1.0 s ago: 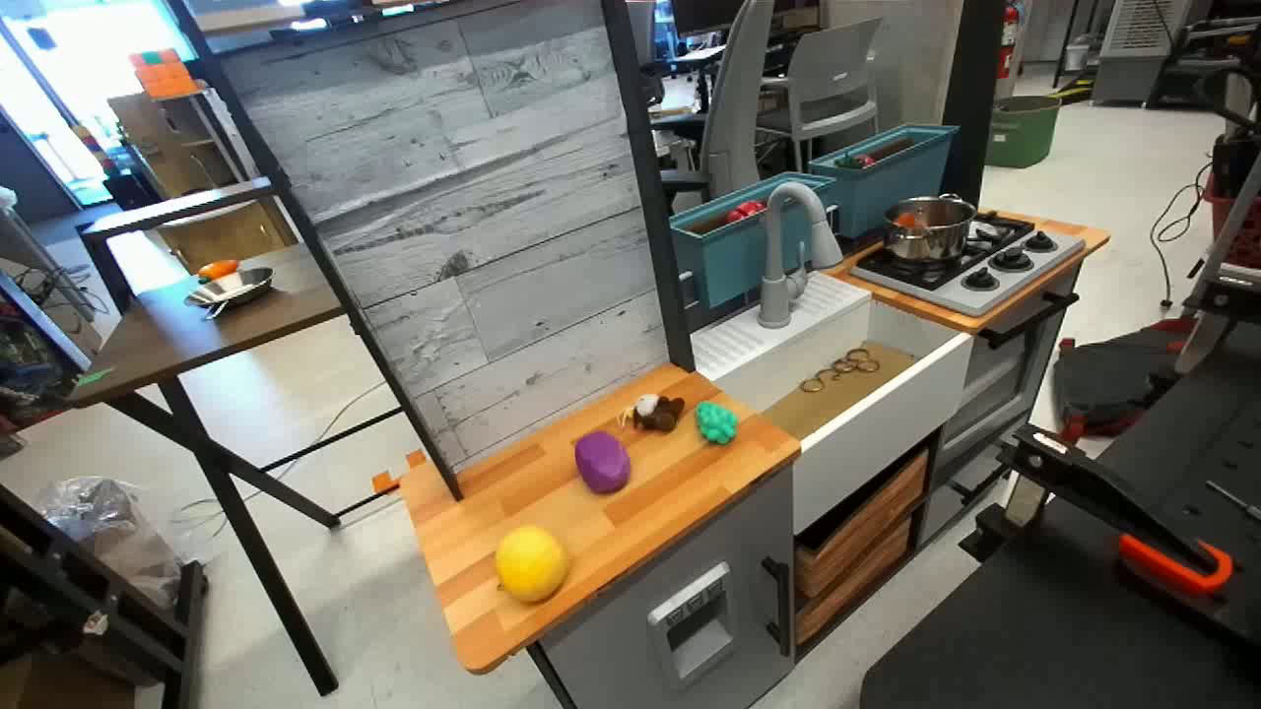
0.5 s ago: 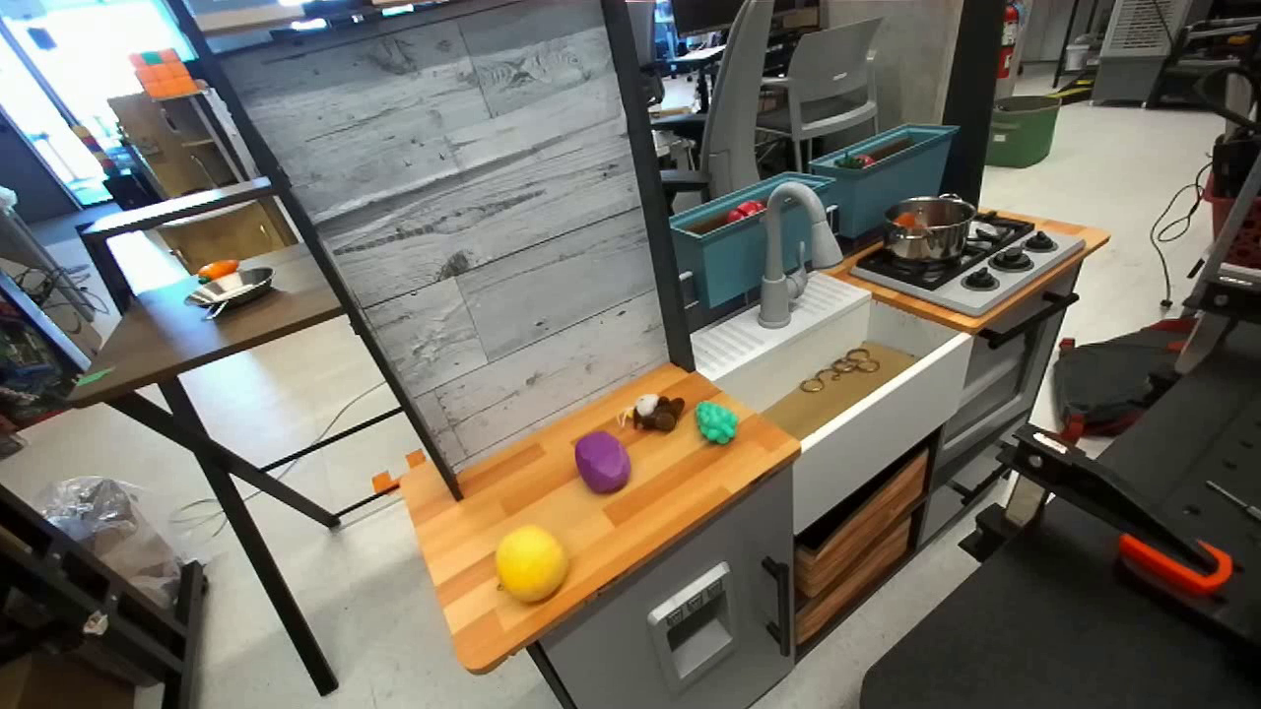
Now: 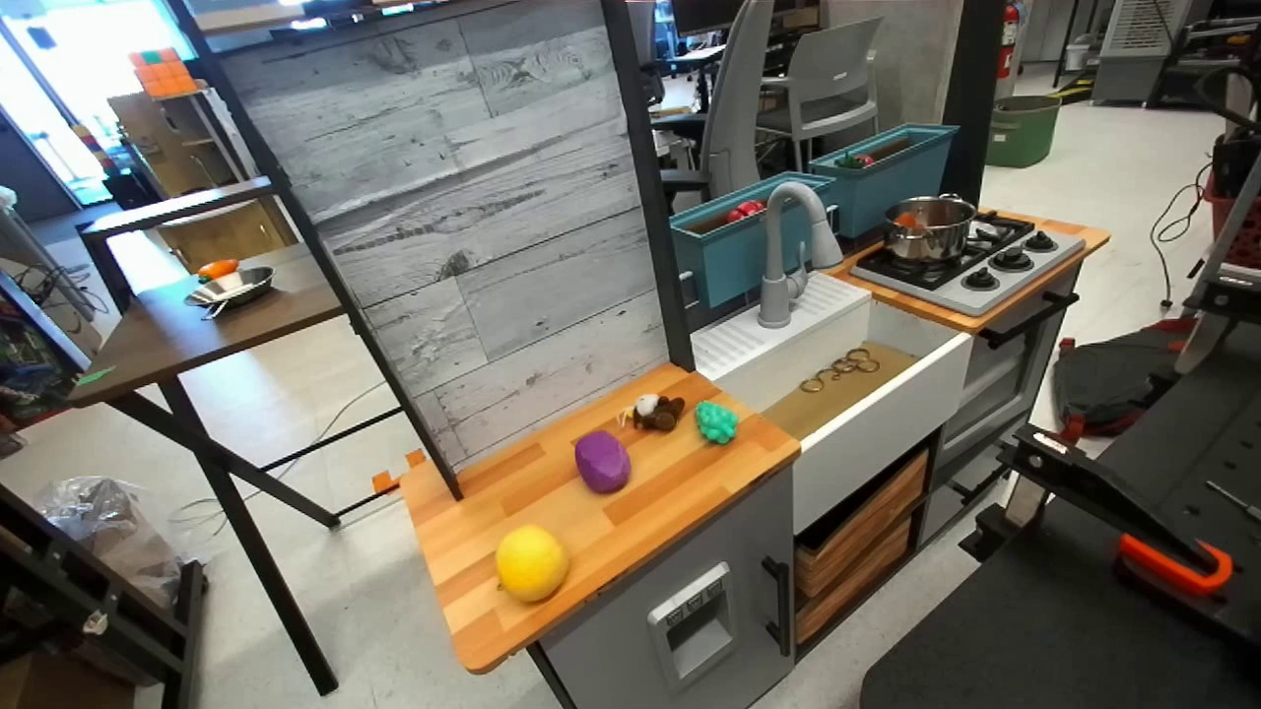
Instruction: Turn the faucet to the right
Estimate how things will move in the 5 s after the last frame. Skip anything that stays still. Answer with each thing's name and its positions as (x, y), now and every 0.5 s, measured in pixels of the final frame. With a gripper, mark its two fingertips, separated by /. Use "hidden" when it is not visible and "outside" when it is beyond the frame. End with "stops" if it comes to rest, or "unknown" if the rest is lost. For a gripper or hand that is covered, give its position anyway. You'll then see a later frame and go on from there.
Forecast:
gripper: outside (1245, 98)/(1151, 125) (1049, 199)/(962, 217) (919, 264)/(848, 272) (846, 275)/(783, 279) (825, 266)/(783, 269) (830, 272)/(812, 273) (837, 263)/(821, 265) (842, 258)/(825, 261) stops

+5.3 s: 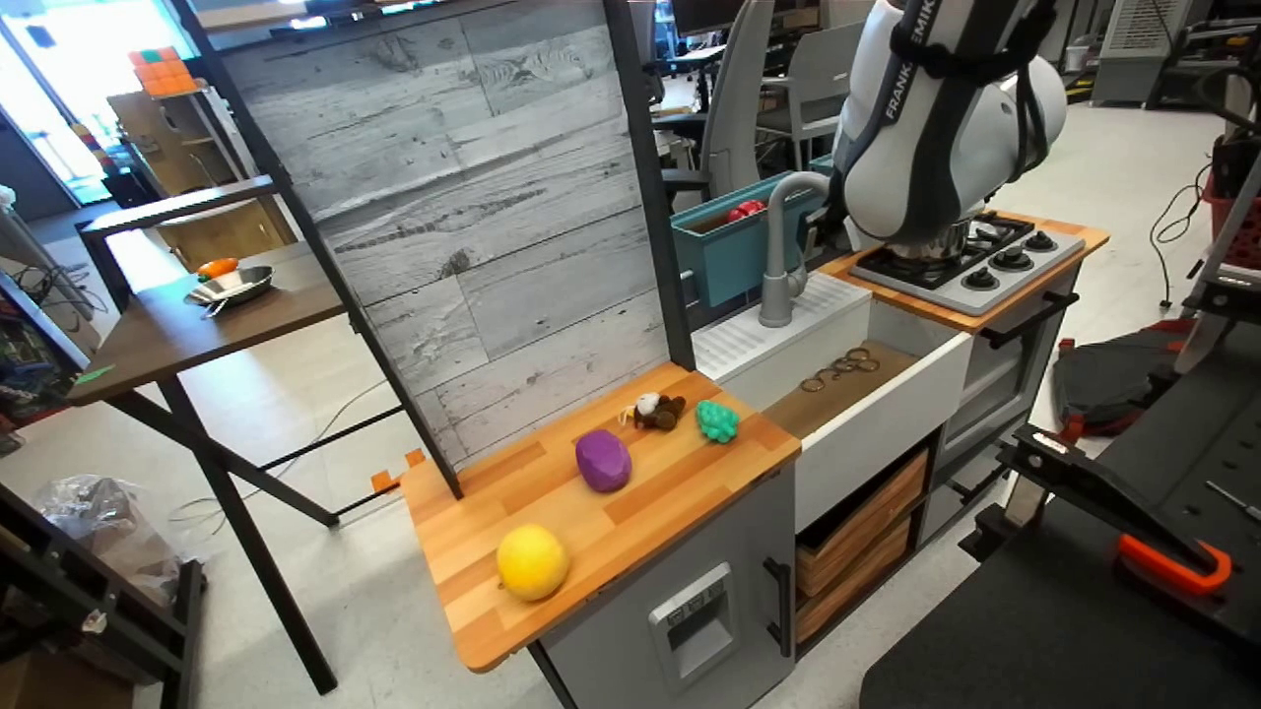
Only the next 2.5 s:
gripper: (848, 246)/(832, 251) (847, 233)/(831, 237) (842, 232)/(826, 234) (865, 230)/(821, 234) (901, 224)/(839, 232) (1072, 144)/(1000, 154)

